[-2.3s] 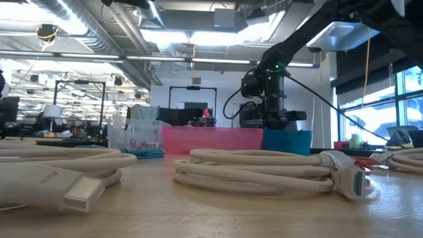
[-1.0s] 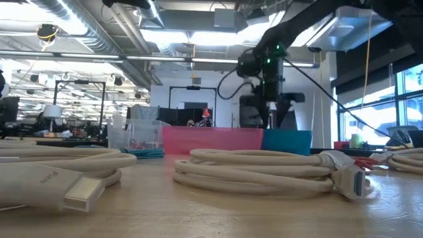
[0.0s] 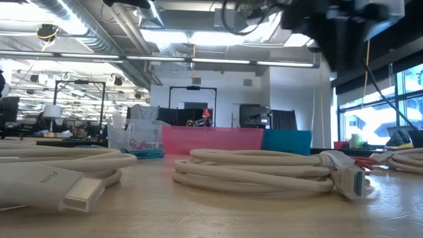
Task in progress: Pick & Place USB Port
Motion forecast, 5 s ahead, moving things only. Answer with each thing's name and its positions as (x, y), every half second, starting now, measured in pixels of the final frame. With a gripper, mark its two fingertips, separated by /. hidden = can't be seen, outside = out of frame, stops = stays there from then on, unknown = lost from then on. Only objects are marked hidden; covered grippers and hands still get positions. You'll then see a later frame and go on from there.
white coiled cable: (408, 161) (408, 161) (410, 161) (390, 133) (302, 86) (227, 73) (219, 105) (223, 134) hidden hidden hidden
robot's left gripper: (150, 8)/(155, 1) (151, 7)/(155, 0) (151, 7)/outside (152, 5)/outside (155, 9)/(160, 2) (159, 6)/outside outside stops
robot's right gripper: (336, 72)/(350, 70) outside outside (415, 163)/(418, 163) (264, 61)/(266, 62) (197, 51)/(198, 52) (203, 104)/(204, 105) (211, 137)/(212, 138) (210, 142)/(214, 144) (203, 104)/(215, 109) (230, 48)/(243, 55)

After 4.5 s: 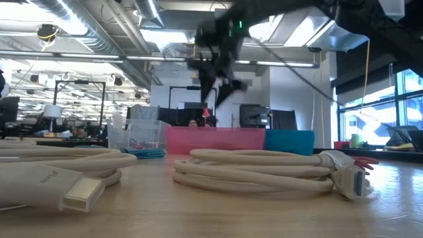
teal braided cable: (120, 153) (120, 153) (120, 153) (120, 153) (120, 153) (120, 153) (120, 153) (152, 106) (156, 97) (153, 100) (147, 107)
robot's left gripper: outside outside (155, 6)/outside (119, 42)/(124, 36) (114, 91)/(122, 84) (122, 133)/(128, 127) (118, 163)/(124, 162) (153, 119)/(154, 118) (173, 56)/(173, 56) (159, 81)/(160, 80) (150, 115)/(151, 115)
robot's right gripper: (203, 104)/(215, 109) (230, 48)/(243, 55) (246, 26)/(267, 35) (276, 26)/(297, 32) (304, 20)/(323, 26) (302, 22)/(319, 28) (300, 26)/(317, 31) stops

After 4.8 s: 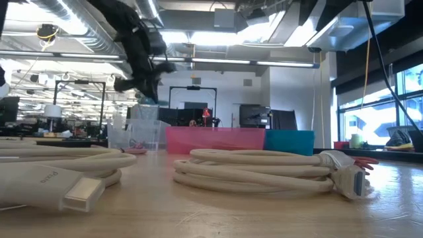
teal braided cable: (151, 101) (142, 116) (135, 128) (136, 135) (137, 142) stops
robot's left gripper: (155, 105)/(156, 104) (142, 126)/(143, 126) (142, 133)/(142, 133) (146, 140)/(147, 140) (145, 145)/(149, 144) (146, 130)/(157, 125) (128, 66)/(137, 59) (94, 51)/(103, 42) (102, 48)/(111, 41) (110, 43)/(119, 36) (110, 43)/(119, 36)
robot's right gripper: (301, 27)/(317, 31) (302, 27)/(317, 31) (304, 26)/(318, 30) (304, 26)/(318, 30) (303, 26)/(318, 30) (303, 26)/(318, 30) (304, 26)/(319, 30) (323, 44)/(347, 51) (343, 126)/(373, 133) (325, 153)/(353, 164) (331, 164)/(334, 165)

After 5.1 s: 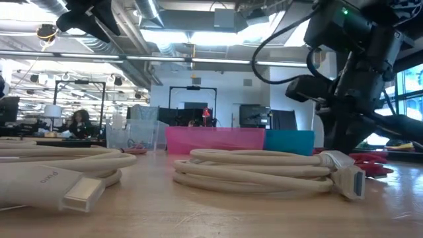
red coiled cable: (353, 163) (310, 118) (278, 84) (281, 106) (279, 128) hidden hidden hidden hidden hidden hidden
robot's right gripper: (328, 163)/(330, 164) (277, 101)/(279, 102) (269, 81)/(270, 81) (276, 105)/(278, 105) (272, 128)/(273, 128) (270, 138)/(271, 138) (270, 146)/(271, 146) (263, 144)/(271, 145) (262, 120)/(274, 121) (263, 122)/(275, 122) (265, 123)/(277, 123)

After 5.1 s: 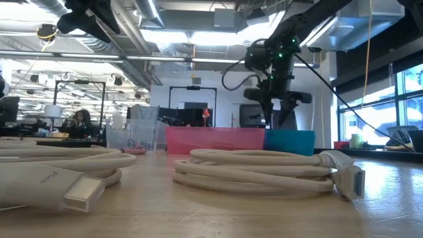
white coiled cable: (268, 173) (268, 173) (268, 173) (268, 173) (268, 173) (268, 172) (269, 172) (274, 170) (202, 95) (208, 91) (206, 122)
pink plastic bin: (215, 141) (206, 141) stops
robot's left gripper: (111, 43)/(119, 34) (111, 43)/(119, 34) (111, 43)/(119, 34) (111, 42)/(119, 33) (112, 42)/(119, 33) (118, 52)/(125, 45) (121, 59)/(127, 52) stops
robot's right gripper: (267, 125)/(279, 125) (287, 159)/(300, 159) (278, 142)/(291, 141) (265, 97)/(277, 101) (265, 48)/(273, 62) (285, 107)/(291, 112) (276, 149)/(284, 153) (274, 164)/(274, 164) (221, 93)/(222, 93) (223, 90)/(223, 90) (222, 124)/(223, 124)

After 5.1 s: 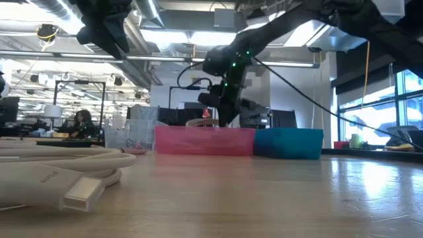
robot's left gripper: (121, 59)/(127, 53) (121, 59)/(127, 53) (146, 38)/(148, 25) (175, 31)/(176, 14) (160, 43)/(163, 31) (152, 53)/(156, 43) (152, 54)/(155, 44) (151, 57)/(155, 47) stops
robot's right gripper: (221, 128)/(222, 128) (215, 118)/(223, 118) (209, 41)/(219, 47) (241, 1)/(249, 15) (265, 38)/(279, 57) (353, 68)/(382, 73) outside outside outside (374, 169)/(375, 169) (224, 61)/(224, 62)

